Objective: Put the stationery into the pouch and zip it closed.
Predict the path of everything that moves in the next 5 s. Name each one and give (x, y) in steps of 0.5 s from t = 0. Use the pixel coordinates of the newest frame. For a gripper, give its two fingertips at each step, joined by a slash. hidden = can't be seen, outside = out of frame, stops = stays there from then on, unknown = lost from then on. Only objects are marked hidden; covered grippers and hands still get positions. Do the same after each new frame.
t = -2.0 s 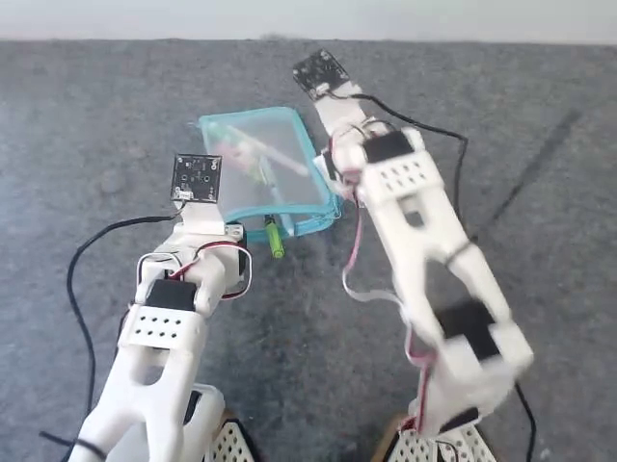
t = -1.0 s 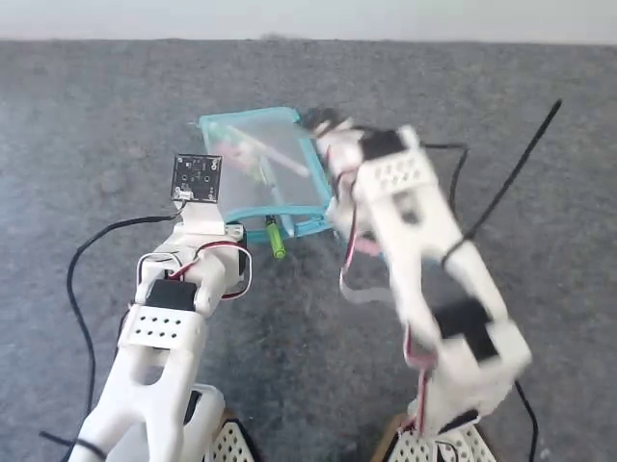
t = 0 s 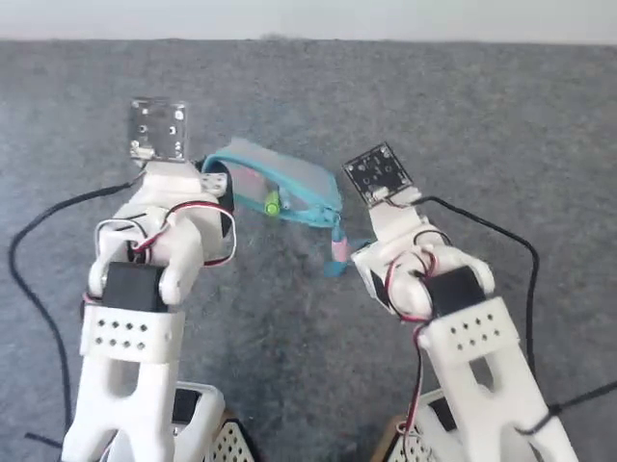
green pen: (271, 192) (270, 194) (269, 196) (271, 196) (261, 192) (277, 199) (276, 203) (270, 206) (270, 204) (275, 206) (255, 194)
white pen: (280, 172) (276, 179) (273, 185) (278, 176) (282, 162) (284, 168) (282, 168) (279, 167) (278, 161) (299, 167) (292, 172)
light blue pen: (281, 190) (281, 192) (281, 195) (284, 193) (282, 189) (291, 197) (290, 200) (284, 200) (284, 197) (294, 202) (284, 189)
pink eraser: (246, 176) (241, 179) (236, 182) (242, 169) (252, 158) (257, 166) (257, 166) (255, 165) (254, 159) (276, 160) (272, 167)
left gripper: (200, 176)/(207, 177) (196, 176)/(203, 177) (192, 175)/(200, 176) (201, 188)/(208, 189) (207, 198)/(214, 199) (212, 203)/(219, 204) (211, 206)/(218, 207) (207, 209)/(214, 210) (209, 211)/(216, 212) (211, 213)/(218, 214) (201, 199)/(207, 200)
right gripper: (364, 248)/(375, 243) (365, 249)/(376, 244) (366, 250)/(376, 245) (367, 251)/(377, 245) (367, 251)/(377, 245) (367, 251)/(377, 245) (348, 251)/(362, 241) (325, 250)/(344, 236) (321, 246)/(330, 240) (309, 270)/(318, 263) (308, 226)/(318, 218)

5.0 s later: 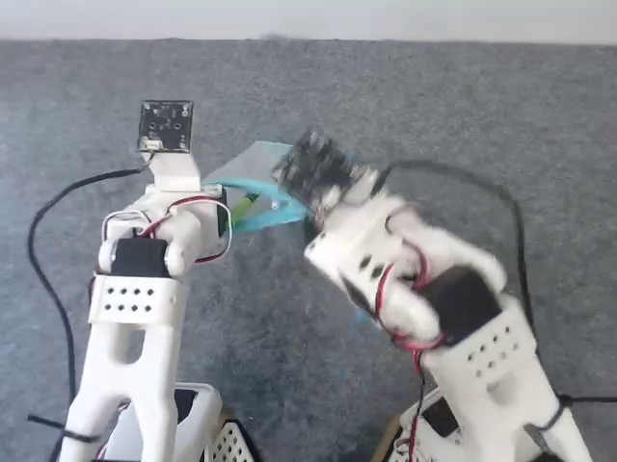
blue mesh zipper pouch: (274, 186) (246, 179) (253, 186) (258, 179) (271, 170) (269, 170) (269, 170) (268, 171) (267, 172) (267, 173) (264, 177)
green pen: (255, 194) (216, 181) (234, 190) (241, 184) (253, 178) (250, 180) stops
white pen: (292, 172) (257, 167) (264, 171) (270, 159) (282, 152) (280, 153) (280, 153) (279, 154) (278, 155) (278, 157) (276, 164)
light blue pen: (284, 189) (251, 182) (260, 192) (270, 184) (288, 177) (284, 179) (284, 179) (284, 180) (283, 181) (283, 182) (286, 186)
pink eraser: (272, 167) (234, 164) (242, 167) (250, 157) (257, 149) (255, 150) (255, 150) (254, 151) (254, 152) (253, 154) (253, 160)
left gripper: (201, 199)/(207, 200) (170, 185)/(176, 185) (183, 188)/(190, 189) (199, 187)/(205, 188) (213, 189)/(220, 190) (210, 189)/(217, 190) (211, 189)/(218, 190) (211, 188)/(218, 189) (211, 188)/(218, 189) (210, 187)/(220, 188) (175, 199)/(207, 202)
right gripper: (308, 226)/(318, 218) (309, 218)/(319, 209) (310, 241)/(319, 233) (314, 259)/(323, 250) (309, 278)/(316, 269) (323, 276)/(334, 261) (314, 258)/(343, 221) (305, 238)/(336, 198) (297, 219)/(324, 180) (305, 197)/(317, 181) (314, 191)/(324, 182)

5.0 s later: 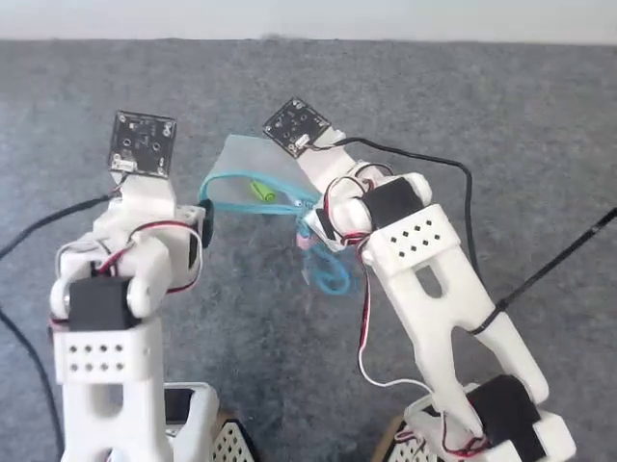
blue mesh zipper pouch: (264, 177) (259, 160) (248, 164) (242, 171) (240, 177) (231, 176) stops
green pen: (254, 183) (250, 160) (238, 165) (233, 172) (232, 180) (224, 180) stops
white pen: (276, 164) (270, 159) (260, 162) (256, 165) (259, 166) (257, 166) stops
light blue pen: (286, 186) (279, 161) (267, 166) (262, 173) (263, 180) (255, 180) stops
pink eraser: (253, 160) (239, 156) (232, 160) (233, 162) (238, 161) (235, 160) stops
left gripper: (175, 199)/(207, 202) (191, 215)/(228, 222) (217, 220)/(263, 230) (232, 217)/(280, 225) (232, 209)/(268, 212) (234, 211)/(253, 213) (234, 211)/(252, 213) (237, 212)/(254, 214) (238, 213)/(254, 217) (233, 215)/(244, 219) (232, 216)/(243, 219)
right gripper: (314, 191)/(324, 182) (312, 171)/(322, 163) (300, 173)/(310, 164) (294, 182)/(304, 173) (295, 201)/(310, 186) (290, 214)/(318, 185) (279, 220)/(316, 179) (272, 221)/(312, 175) (281, 222)/(318, 179) (300, 238)/(333, 197) (289, 239)/(329, 190)

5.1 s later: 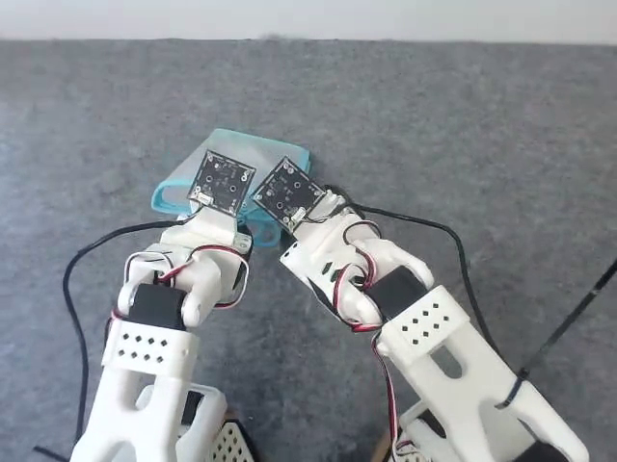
left gripper: (232, 216)/(243, 219) (231, 215)/(242, 218) (231, 215)/(242, 218) (233, 215)/(244, 219) (234, 216)/(244, 219) (231, 216)/(242, 219) (231, 216)/(242, 219) (232, 216)/(243, 219) (232, 215)/(242, 219) (225, 214)/(235, 218) (209, 213)/(220, 216)
right gripper: (285, 238)/(327, 187) (269, 217)/(312, 167) (268, 212)/(309, 164) (273, 209)/(310, 171) (284, 209)/(314, 178) (290, 221)/(323, 187) (285, 250)/(330, 182) (281, 239)/(317, 172) (279, 235)/(305, 170) stops

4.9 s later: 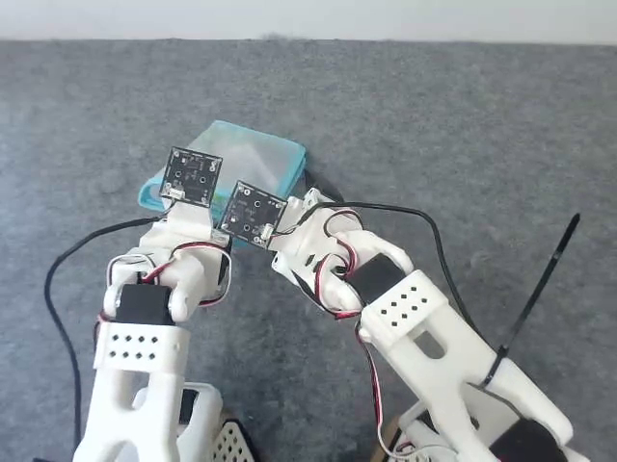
right gripper: (279, 235)/(306, 170) (273, 230)/(298, 175) (269, 223)/(294, 173) (267, 217)/(291, 171) (265, 215)/(287, 180) (275, 210)/(294, 180) (276, 217)/(295, 185) (272, 229)/(306, 174) (268, 217)/(309, 156) (267, 218)/(308, 161) (261, 226)/(302, 177)

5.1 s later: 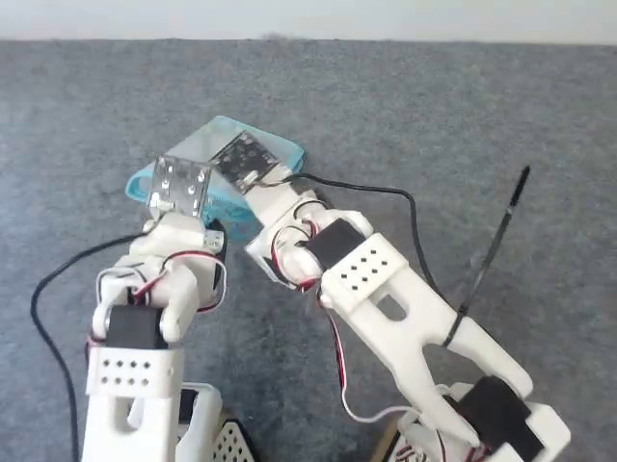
blue mesh zipper pouch: (219, 168) (218, 167) (215, 167) (214, 167) (213, 171) (207, 171) (206, 172) (201, 174) (211, 181) (244, 200) (275, 217)
green pen: (209, 170) (208, 169) (205, 169) (204, 169) (203, 173) (198, 174) (196, 177) (191, 178) (197, 184) (223, 203) (247, 221)
white pen: (252, 155) (251, 155) (249, 154) (249, 154) (247, 156) (242, 160) (240, 157) (236, 157) (241, 167) (261, 178) (281, 189)
light blue pen: (238, 174) (237, 173) (234, 173) (233, 173) (232, 176) (227, 178) (225, 178) (221, 180) (227, 190) (255, 210) (281, 229)
pink eraser: (228, 148) (227, 147) (225, 147) (224, 147) (223, 150) (219, 153) (217, 153) (213, 153) (218, 160) (235, 175) (251, 189)
left gripper: (202, 213)/(213, 216) (200, 210)/(211, 213) (195, 210)/(207, 213) (194, 210)/(205, 213) (193, 213)/(204, 218) (187, 219)/(198, 224) (187, 220)/(198, 225) (188, 222)/(199, 227) (209, 233)/(218, 238) (258, 258)/(265, 265) (305, 282)/(309, 291)
right gripper: (259, 228)/(301, 180) (258, 226)/(303, 175) (251, 221)/(300, 168) (243, 216)/(292, 164) (245, 212)/(291, 163) (244, 215)/(290, 167) (234, 212)/(280, 162) (233, 206)/(272, 160) (252, 217)/(285, 182) (300, 243)/(331, 211) (345, 268)/(374, 238)

